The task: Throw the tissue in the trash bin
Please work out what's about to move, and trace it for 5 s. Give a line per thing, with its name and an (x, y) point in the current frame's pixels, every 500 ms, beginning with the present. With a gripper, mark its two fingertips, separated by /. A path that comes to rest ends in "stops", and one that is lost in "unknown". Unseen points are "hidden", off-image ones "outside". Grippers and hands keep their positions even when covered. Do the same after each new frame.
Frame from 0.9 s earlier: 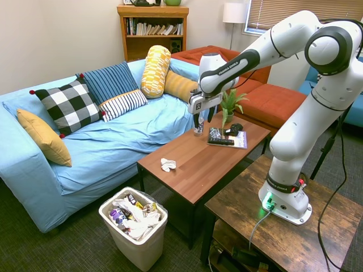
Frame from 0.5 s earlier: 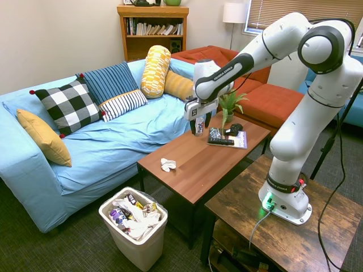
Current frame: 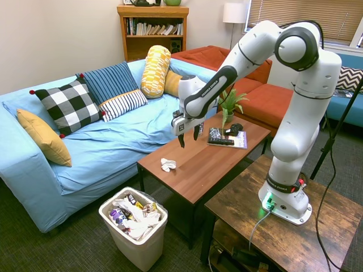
crumpled white tissue: (168, 165) (168, 165) (168, 165) (168, 165) (168, 165) (168, 165) (169, 162) (161, 160) (146, 168) (137, 183) (135, 203)
robot gripper: (183, 147)/(195, 140) (174, 158)/(186, 150) (170, 162)/(181, 154) (166, 166)/(178, 157) (164, 168)/(174, 160) (165, 168)/(172, 161) (167, 164)/(171, 160) (159, 161)/(163, 157) (144, 169)/(148, 165) (135, 184)/(138, 180) (130, 193)/(137, 185)

